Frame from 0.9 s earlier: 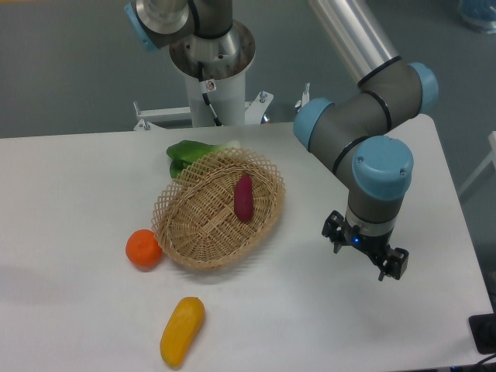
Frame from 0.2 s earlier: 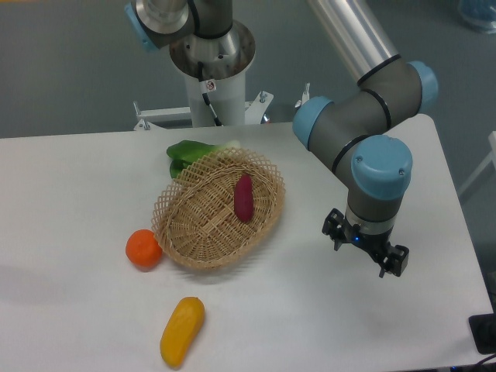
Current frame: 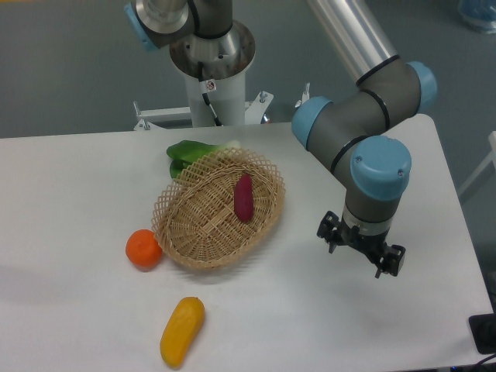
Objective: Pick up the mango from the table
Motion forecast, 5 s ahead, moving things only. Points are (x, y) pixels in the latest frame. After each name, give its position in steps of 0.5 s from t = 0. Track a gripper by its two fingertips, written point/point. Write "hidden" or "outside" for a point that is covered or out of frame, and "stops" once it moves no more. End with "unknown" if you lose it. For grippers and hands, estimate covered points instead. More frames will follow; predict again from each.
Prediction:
yellow mango: (182, 331) (182, 331) (182, 331) (182, 331) (182, 331) (182, 331) (182, 331) (182, 330) (179, 328) (196, 316) (233, 300)
gripper: (378, 270)/(336, 248) (345, 282)/(302, 262) (294, 302)/(251, 284) (252, 322)/(208, 307) (220, 342)/(175, 327) (202, 343)/(159, 329) (198, 342)/(155, 330) (198, 341)/(156, 330) (182, 337)/(166, 333) (192, 328)/(175, 323) (238, 309)/(220, 304)

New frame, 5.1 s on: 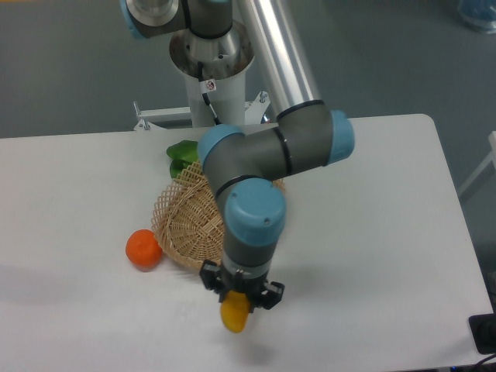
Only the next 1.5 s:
yellow mango: (243, 297) (296, 263) (327, 243) (337, 240)
gripper: (245, 306)/(228, 301) (298, 274)/(281, 265) (329, 253)/(312, 244) (336, 252)/(319, 241)

